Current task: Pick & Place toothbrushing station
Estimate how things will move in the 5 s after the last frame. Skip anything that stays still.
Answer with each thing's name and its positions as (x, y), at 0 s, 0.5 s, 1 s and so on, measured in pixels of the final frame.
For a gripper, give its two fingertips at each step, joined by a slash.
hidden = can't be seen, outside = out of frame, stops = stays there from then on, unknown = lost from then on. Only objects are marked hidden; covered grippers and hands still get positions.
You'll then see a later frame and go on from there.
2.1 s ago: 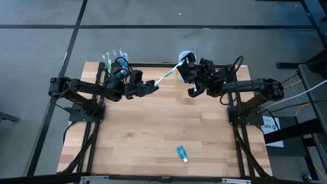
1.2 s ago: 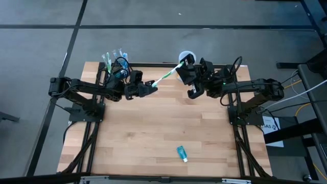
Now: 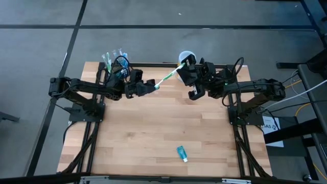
green and white toothbrush: (170, 75) (170, 74) (167, 68) (153, 59) (133, 57) (125, 54) (119, 53) (113, 57) (109, 59) hidden hidden
robot's left gripper: (159, 87)/(156, 88) (158, 87)/(157, 88) (156, 80)/(156, 80) (143, 70)/(143, 70) (123, 65)/(123, 65) (107, 59)/(108, 59) (113, 55)/(114, 55) (109, 56)/(110, 56) (106, 70)/(107, 70) (104, 70)/(104, 71) (106, 74)/(107, 74)
robot's right gripper: (176, 69)/(176, 68) (176, 68)/(176, 67) (181, 67)/(180, 64) (188, 70)/(187, 67) (185, 73)/(184, 70) (193, 74)/(192, 71) (200, 79)/(198, 77) (210, 78)/(208, 75) (210, 80)/(209, 77) (211, 80)/(209, 77) (220, 79)/(218, 76)

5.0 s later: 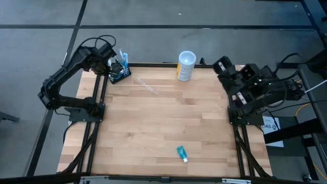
green and white toothbrush: hidden hidden hidden hidden (130, 97) (137, 101) (140, 99) (140, 99) (141, 98) (142, 97) (141, 95)
robot's left gripper: (106, 74)/(107, 74) (109, 79)/(110, 79) (106, 77)/(107, 77) (113, 81)/(114, 81) (124, 97)/(125, 97) (133, 89)/(138, 95) (143, 91)/(147, 94) (147, 86)/(151, 88) (144, 92)/(147, 93) (146, 87)/(149, 88) (148, 86)/(151, 87)
robot's right gripper: (220, 79)/(218, 76) (230, 78)/(228, 75) (234, 78)/(232, 75) (238, 79)/(236, 75) (232, 77)/(230, 74) (227, 73)/(225, 70) (225, 71)/(224, 68) (226, 70)/(225, 67) (226, 68)/(224, 65) stops

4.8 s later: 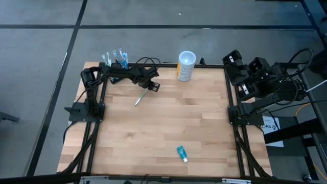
green and white toothbrush: (142, 96) (140, 93) (138, 90) hidden hidden hidden (103, 66) (103, 65) (104, 65) (106, 66) hidden
black wire toothbrush holder: (119, 73) (119, 73) (119, 73) (119, 73) (119, 73) (119, 73) (119, 73) (120, 74) (121, 77) (123, 81) (124, 82)
green and white toothbrush: (110, 65) (110, 65) (110, 65) (110, 65) (110, 65) (110, 65) (110, 65) (111, 71) (114, 84) (117, 98) (118, 103)
green and white toothbrush: (109, 67) (109, 67) (109, 67) (109, 67) (109, 67) (109, 67) (109, 67) (111, 71) (116, 82) (122, 92) hidden
blue and white toothbrush: (125, 64) (125, 64) (125, 64) (125, 64) (125, 64) (125, 64) (125, 64) (126, 69) (128, 80) (130, 92) (131, 96)
blue and white toothbrush: (126, 64) (126, 64) (126, 64) (126, 64) (126, 64) (126, 64) (126, 64) (127, 68) (130, 78) (133, 88) (134, 92)
plastic-wrapped blue toothbrush: (119, 62) (119, 62) (119, 62) (119, 62) (119, 62) (119, 62) (119, 62) (121, 66) (126, 76) (131, 86) (133, 90)
plastic-wrapped blue toothbrush: (123, 61) (123, 61) (123, 61) (123, 61) (123, 61) (123, 61) (123, 61) (125, 65) (129, 76) (134, 86) (136, 90)
robot's left gripper: (148, 86)/(151, 87) (150, 86)/(150, 86) (147, 80)/(147, 80) (122, 61)/(123, 61) (107, 61)/(107, 61) (100, 59)/(100, 59) (98, 58)/(98, 58) (98, 56)/(98, 56) (102, 59)/(102, 59) stops

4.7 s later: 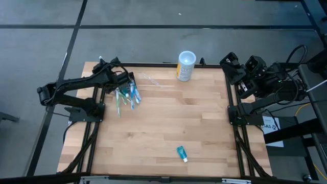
green and white toothbrush: (106, 66) hidden hidden (161, 113) (167, 114) stops
robot's left gripper: (101, 59)/(101, 59) (106, 61)/(106, 61) (131, 83)/(131, 83) (138, 86)/(140, 88) (126, 92)/(128, 94) (140, 98)/(141, 100) (146, 97)/(146, 98) (141, 96)/(142, 98) (120, 94)/(121, 95) (113, 94)/(117, 99) (111, 93)/(115, 98)
robot's right gripper: (221, 65)/(220, 62) (221, 64)/(220, 62) (222, 65)/(221, 62) (223, 67)/(221, 64) (224, 69)/(223, 66) (217, 72)/(216, 69) (202, 77)/(202, 74) (184, 87)/(185, 86) (172, 95)/(173, 94) (166, 93)/(166, 92) (158, 93)/(158, 91)

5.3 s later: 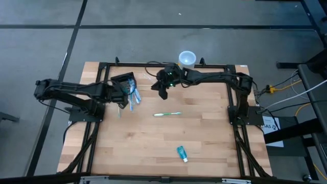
robot's left gripper: (117, 92)/(122, 96) (119, 94)/(125, 94) (115, 88)/(120, 86) (112, 86)/(116, 87) (116, 96)/(120, 100) (116, 86)/(119, 91) (113, 88)/(116, 92) (115, 88)/(117, 93) stops
robot's right gripper: (152, 89)/(152, 88) (149, 91)/(149, 89) (149, 97)/(149, 96) (151, 94)/(151, 92) (152, 95)/(152, 93) (152, 96)/(152, 94) (152, 96)/(151, 94) (151, 95)/(151, 93) (151, 94)/(151, 92) (151, 97)/(150, 95) (150, 98)/(150, 96)

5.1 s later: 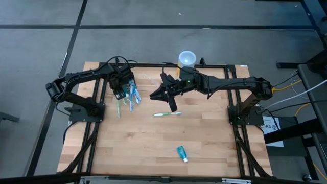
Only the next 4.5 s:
green and white toothbrush: (118, 103) (118, 104) (119, 106) (119, 106) (119, 107) (121, 108) (126, 117) (128, 122) stops
green and white toothbrush: (124, 97) (125, 97) (126, 97) (126, 97) (127, 97) (131, 99) (136, 96) (140, 95) (142, 95) (145, 96)
blue and white toothbrush: (131, 97) (132, 97) (133, 98) (133, 98) (134, 96) (138, 101) (144, 110) (147, 114) stops
blue and white toothbrush: (134, 92) (135, 92) (136, 91) (136, 91) (137, 90) (141, 90) (140, 84) (143, 85) (150, 91) (156, 97)
plastic-wrapped blue toothbrush: (133, 90) (133, 90) (134, 90) (134, 90) (135, 88) (137, 86) (135, 81) (133, 77) (131, 74) (130, 72)
plastic-wrapped blue toothbrush: (136, 90) (136, 90) (137, 89) (137, 89) (138, 88) (140, 88) (139, 80) (137, 76) (135, 75) (134, 74)
robot's left gripper: (117, 89)/(118, 92) (118, 90)/(118, 92) (118, 92)/(119, 92) (118, 91)/(120, 93) (119, 93)/(119, 93) (121, 90)/(122, 90) (123, 87)/(123, 87) (123, 85)/(123, 85) (125, 83)/(125, 83) (120, 80)/(120, 80)
robot's right gripper: (150, 98)/(150, 96) (150, 100)/(150, 98) (151, 102)/(150, 100) (151, 102)/(150, 100) (151, 103)/(150, 101) (152, 102)/(151, 100) (154, 102)/(153, 99) (158, 98)/(157, 96) (157, 95)/(157, 92) (157, 92)/(157, 90)

